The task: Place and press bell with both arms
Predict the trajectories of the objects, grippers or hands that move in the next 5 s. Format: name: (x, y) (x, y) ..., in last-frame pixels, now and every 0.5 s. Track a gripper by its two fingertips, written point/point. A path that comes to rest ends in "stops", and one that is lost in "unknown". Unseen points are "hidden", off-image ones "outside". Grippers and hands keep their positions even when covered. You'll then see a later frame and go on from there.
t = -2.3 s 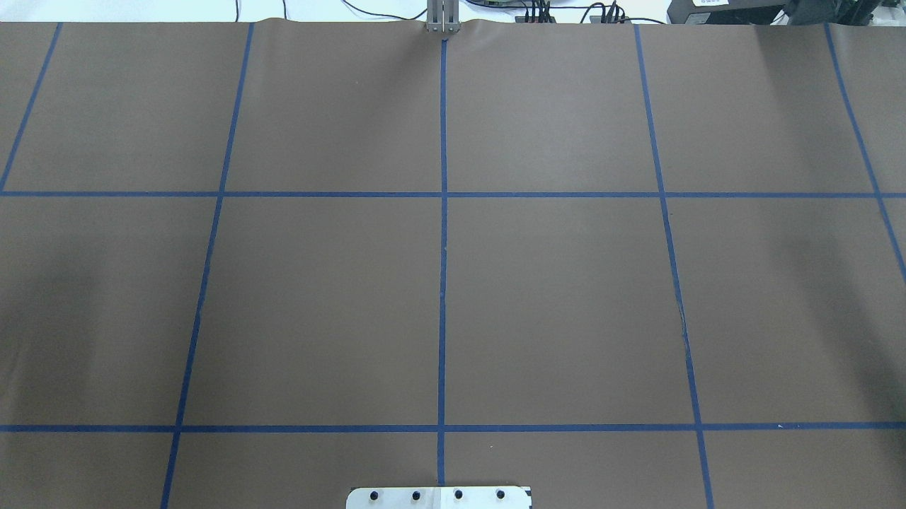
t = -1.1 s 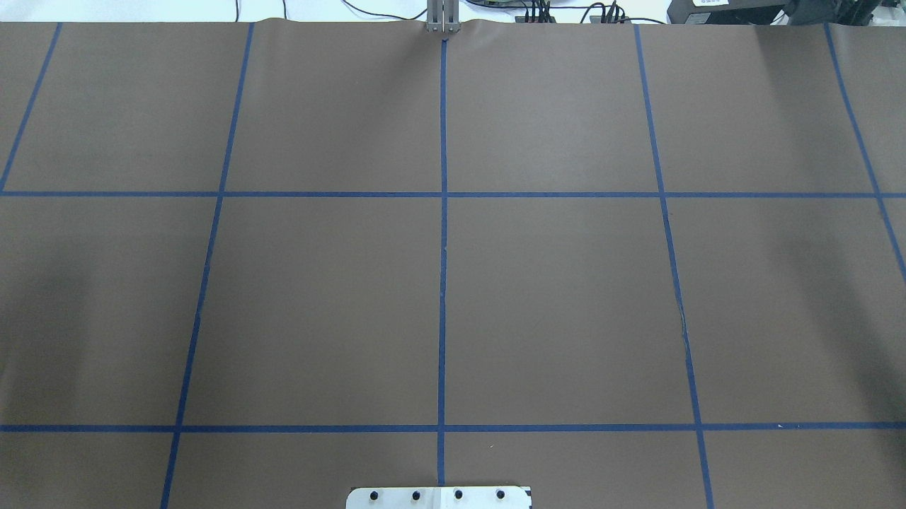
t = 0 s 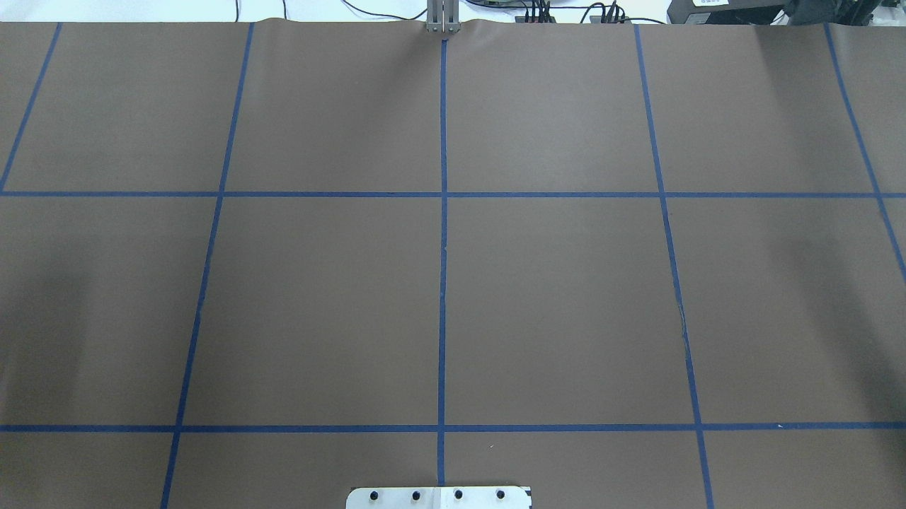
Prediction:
blue call bell: hidden hidden hidden hidden hidden hidden hidden hidden (365, 219) (405, 225) (431, 229)
robot's left gripper: outside outside outside outside outside outside (48, 222)/(87, 226) (222, 213)/(261, 212) (352, 221)/(389, 218) (404, 224)/(440, 221) (419, 232)/(454, 229)

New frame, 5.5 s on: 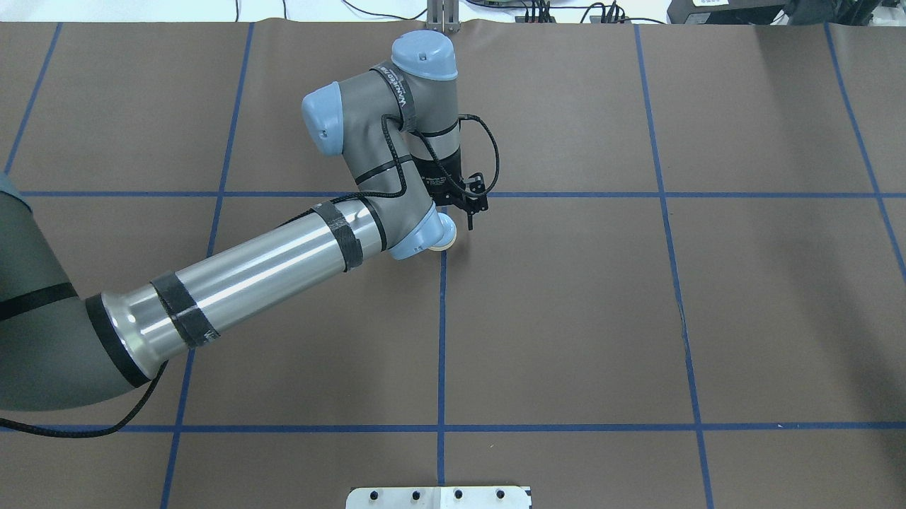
robot's left gripper: (422, 233)/(471, 228) (417, 197)/(469, 189) (356, 150)/(412, 141) (207, 138)/(262, 138) (34, 147)/(88, 160) outside outside outside stops
robot's right gripper: outside outside (869, 150)/outside (727, 147)/(782, 141) (574, 165)/(632, 163) (490, 172)/(550, 172) (414, 179)/(472, 179) (413, 210)/(443, 209) (433, 214)/(433, 214) (436, 218)/(436, 218) (436, 226)/(436, 226)

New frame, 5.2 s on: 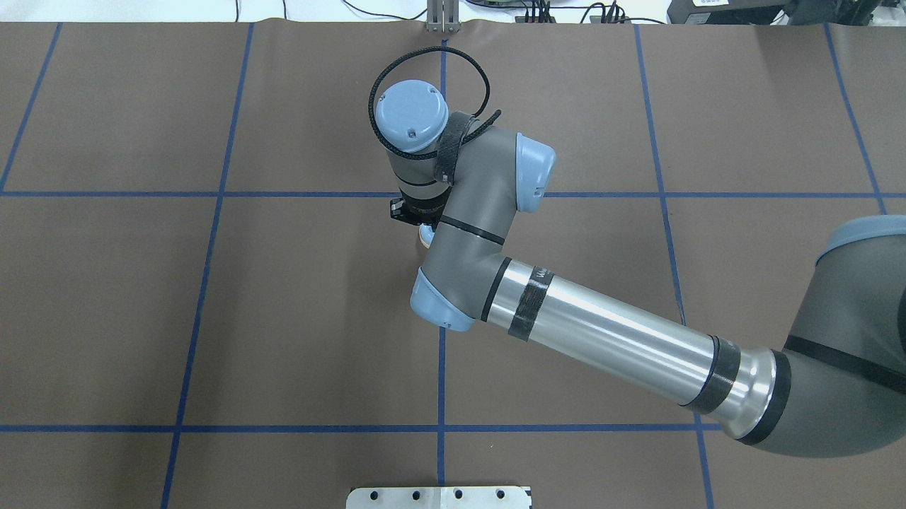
robot's right gripper: (435, 228)/(435, 228) (434, 228)/(434, 228) (427, 208)/(427, 208) (462, 153)/(485, 154) (573, 98)/(630, 93) (752, 70)/(806, 58) outside outside outside stops

